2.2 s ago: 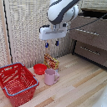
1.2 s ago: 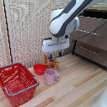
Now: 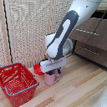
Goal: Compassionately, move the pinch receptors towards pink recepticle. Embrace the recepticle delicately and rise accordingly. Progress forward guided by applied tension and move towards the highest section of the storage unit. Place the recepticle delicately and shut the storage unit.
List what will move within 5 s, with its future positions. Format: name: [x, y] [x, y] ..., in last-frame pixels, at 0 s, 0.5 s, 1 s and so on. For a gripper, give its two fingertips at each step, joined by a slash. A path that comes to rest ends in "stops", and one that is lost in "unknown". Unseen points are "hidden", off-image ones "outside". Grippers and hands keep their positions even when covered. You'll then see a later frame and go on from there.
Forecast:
pink mug: [51, 77] [51, 77] [50, 77] [49, 77] [49, 66] [47, 51] [45, 36] [44, 19] [47, 4] [57, 0] hidden
gripper: [60, 73]/[52, 76] [59, 74]/[51, 77] [57, 75]/[52, 77] [53, 73]/[53, 73] [54, 63]/[53, 63] [52, 49]/[51, 49] [50, 33]/[49, 33] [49, 17]/[48, 17] [52, 0]/[51, 0] outside outside

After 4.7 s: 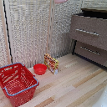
pink mug: [61, 0] hidden hidden [87, 0] [94, 1] [97, 8] hidden hidden hidden hidden hidden
gripper: outside outside outside outside outside [105, 4]/[104, 4] [105, 9]/[101, 10] outside/[95, 7] [104, 0]/[91, 4] outside/[88, 2] outside

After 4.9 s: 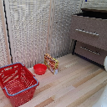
gripper: outside outside outside/[88, 6] [91, 6]/[83, 17] [84, 16]/[79, 26] [79, 22]/[76, 32] [79, 22]/[75, 31] [81, 24]/[76, 34] [85, 24]/[81, 34] [86, 26]/[82, 34] [84, 29]/[84, 32]

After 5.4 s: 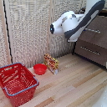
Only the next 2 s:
brown fabric drawer: [91, 30] [93, 28] [95, 28] [96, 27] [97, 26]
gripper: [86, 28]/[85, 29] [89, 26]/[88, 28] [93, 26]/[93, 27] [96, 25]/[95, 26] [94, 24]/[93, 28]

